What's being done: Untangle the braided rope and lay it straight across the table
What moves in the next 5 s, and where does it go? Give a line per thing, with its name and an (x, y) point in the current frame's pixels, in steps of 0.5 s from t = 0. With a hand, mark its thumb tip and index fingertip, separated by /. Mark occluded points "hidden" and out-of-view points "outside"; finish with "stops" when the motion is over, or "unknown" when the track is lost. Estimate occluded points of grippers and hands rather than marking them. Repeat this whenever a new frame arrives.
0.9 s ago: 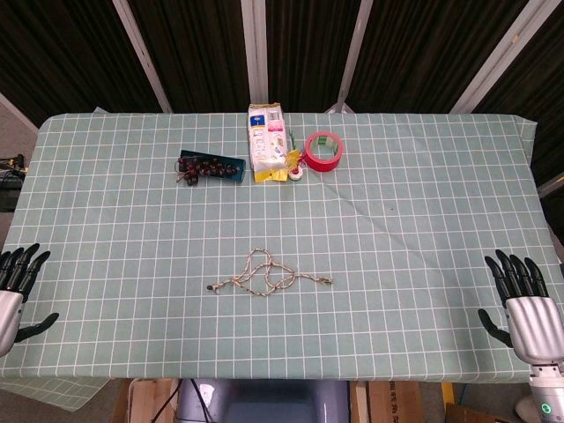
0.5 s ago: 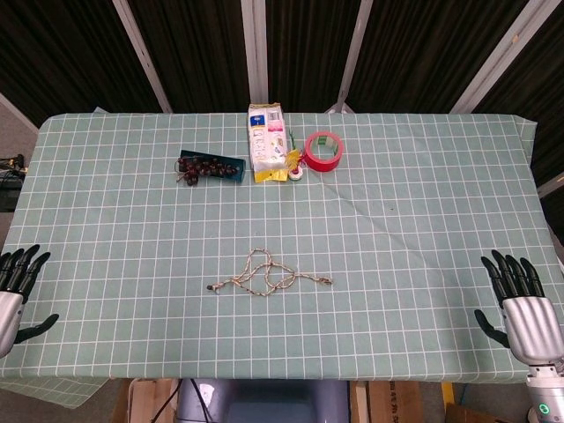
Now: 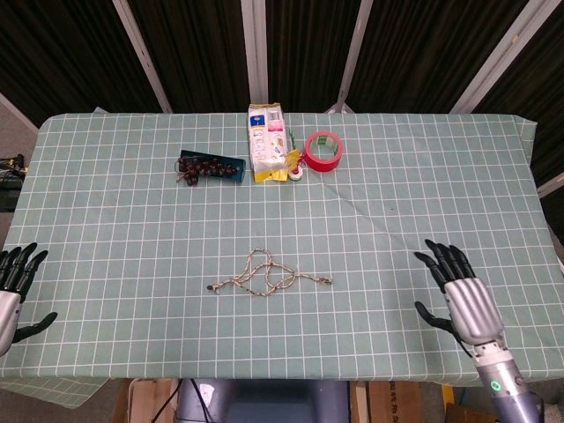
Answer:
left robot hand: (55, 314)/(47, 252) (57, 313)/(48, 251) (60, 312)/(51, 249) (63, 311)/(55, 249) (64, 311)/(56, 249) (63, 312)/(55, 249) (98, 308)/(100, 252) (165, 292)/(170, 264) (211, 293)/(215, 275) (223, 291)/(225, 278) (226, 290)/(228, 282)
right robot hand: (417, 303)/(415, 253) (345, 286)/(339, 258) (328, 285)/(326, 266) (315, 283)/(315, 270) (313, 280)/(313, 272) (310, 282)/(311, 277) (310, 284)/(311, 279) (319, 282)/(321, 277) (330, 278)/(332, 273) (334, 276)/(336, 271) (335, 276)/(336, 271)

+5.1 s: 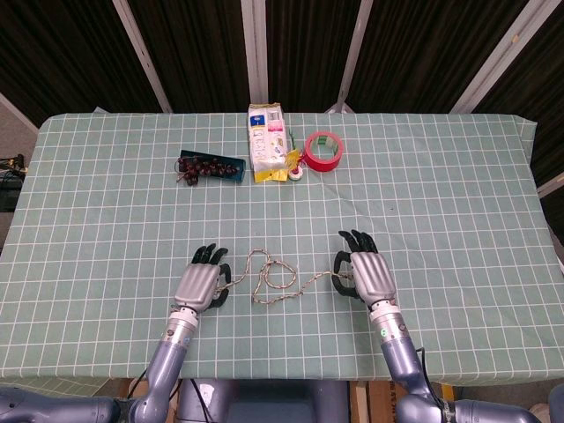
braided rope: (275, 279) (276, 280) (276, 280) (273, 278) (264, 274) (269, 269) (275, 268) (282, 267) (285, 270) (275, 277) (275, 277)
left robot hand: (227, 290)/(228, 283) (227, 288)/(228, 284) (221, 285)/(223, 280) (188, 271)/(189, 266) (143, 263)/(144, 258) (126, 265)/(127, 261) (121, 269)/(122, 264) (121, 272)/(122, 267) (124, 275)/(125, 271) (123, 280)/(126, 269) (110, 290)/(114, 250)
right robot hand: (335, 276)/(336, 271) (336, 276)/(337, 271) (338, 277)/(340, 271) (354, 273)/(356, 268) (388, 267)/(390, 262) (414, 262)/(416, 257) (429, 262)/(432, 258) (438, 263)/(441, 258) (440, 268)/(443, 263) (441, 274)/(442, 248) (444, 276)/(452, 233)

